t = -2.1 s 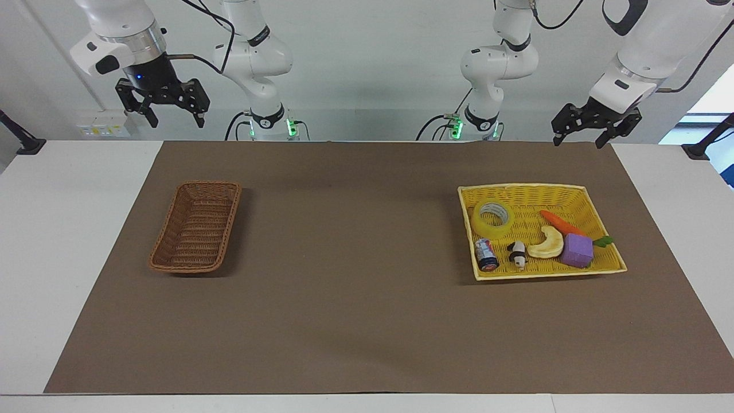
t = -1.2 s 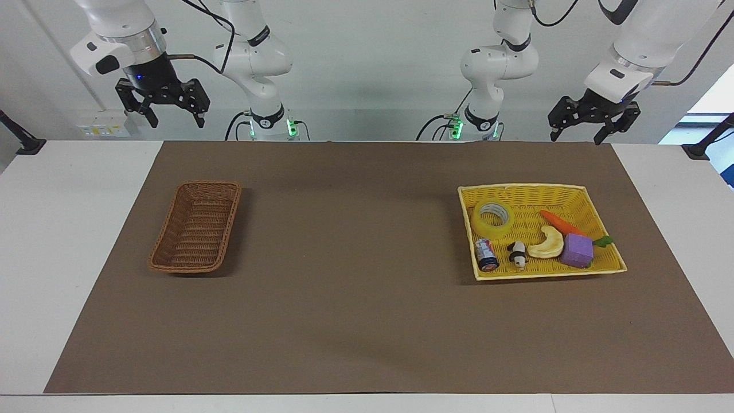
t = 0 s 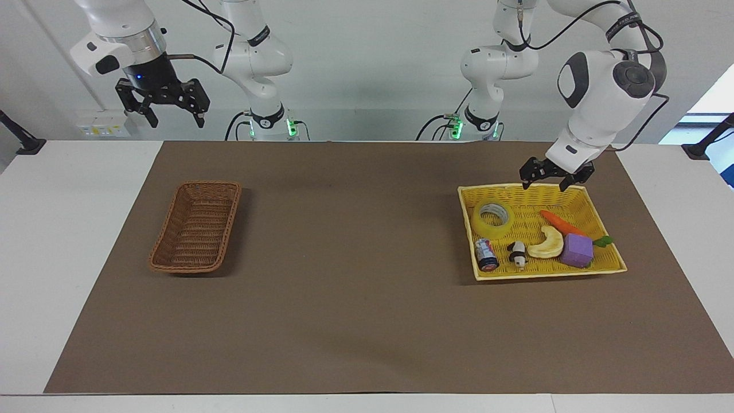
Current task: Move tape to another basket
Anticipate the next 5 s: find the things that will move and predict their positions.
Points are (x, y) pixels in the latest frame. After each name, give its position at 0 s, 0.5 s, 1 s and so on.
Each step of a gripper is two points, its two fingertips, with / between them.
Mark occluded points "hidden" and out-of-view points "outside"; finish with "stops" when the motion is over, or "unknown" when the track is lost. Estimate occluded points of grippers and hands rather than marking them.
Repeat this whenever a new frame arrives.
yellow tape roll: (492, 219) (492, 219) (493, 219) (493, 217) (489, 216) (455, 206) (408, 188) (378, 181) (374, 181) stops
robot's left gripper: (527, 187)/(561, 189) (513, 200)/(545, 200) (497, 214)/(523, 214) (502, 220)/(508, 220) (502, 220)/(509, 221) (462, 213)/(468, 214) (412, 196)/(418, 198) (383, 189)/(390, 191) (381, 190)/(387, 193) (376, 191)/(382, 194) (374, 183)/(392, 192)
robot's right gripper: (157, 124)/(200, 125) (157, 124)/(200, 125) (159, 124)/(202, 125) (162, 127)/(205, 127) (202, 151)/(243, 147) (274, 174)/(311, 170) (342, 197)/(374, 193) (351, 190)/(382, 185) (346, 184)/(376, 175) (355, 182)/(374, 176) (362, 183)/(362, 183)

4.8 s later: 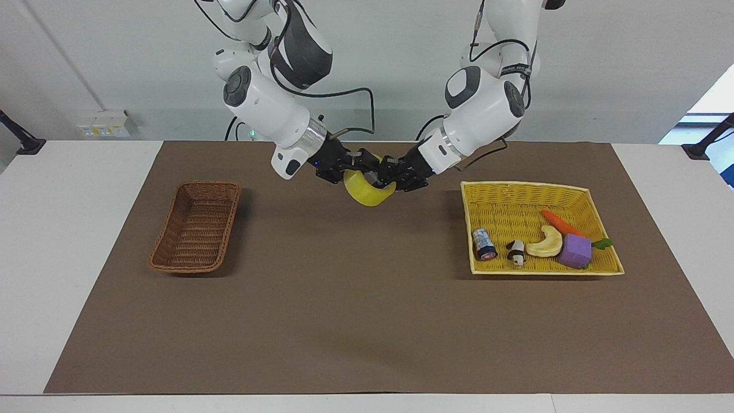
yellow tape roll: (370, 182) (369, 177) (333, 195) (252, 210) (212, 209) (206, 209) (204, 215) (200, 220) stops
robot's left gripper: (374, 190)/(383, 194) (374, 176)/(395, 187) (390, 175)/(410, 186) (448, 198)/(467, 204) (507, 210)/(533, 211) (547, 192)/(584, 192) (561, 166)/(601, 166) (560, 167)/(601, 168) (561, 167)/(601, 168) (562, 163)/(603, 166) (563, 157)/(605, 161)
robot's right gripper: (360, 183)/(368, 180) (362, 181)/(362, 181) (328, 200)/(328, 200) (247, 214)/(247, 214) (209, 212)/(209, 212) (203, 213)/(203, 213) (198, 218)/(207, 216) (171, 222)/(197, 216) (148, 224)/(185, 223) (180, 204)/(219, 208) (176, 143)/(217, 150)

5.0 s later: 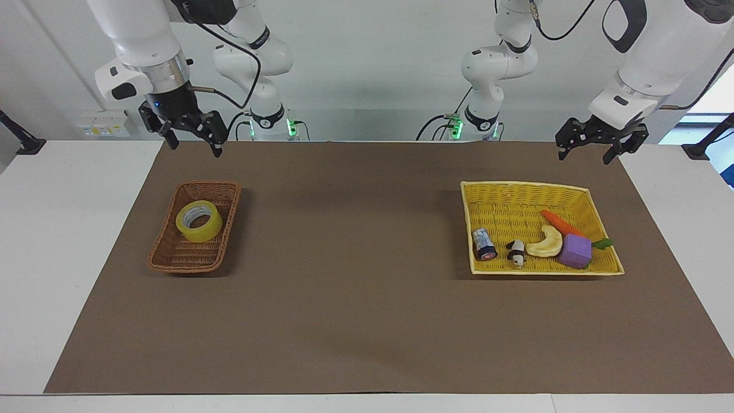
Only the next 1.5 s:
robot's left gripper: (563, 157)/(605, 161) (574, 152)/(615, 155) (582, 148)/(623, 150) (582, 148)/(623, 150)
robot's right gripper: (177, 146)/(217, 153) (172, 125)/(213, 131) (164, 121)/(205, 126) (164, 121)/(206, 126)

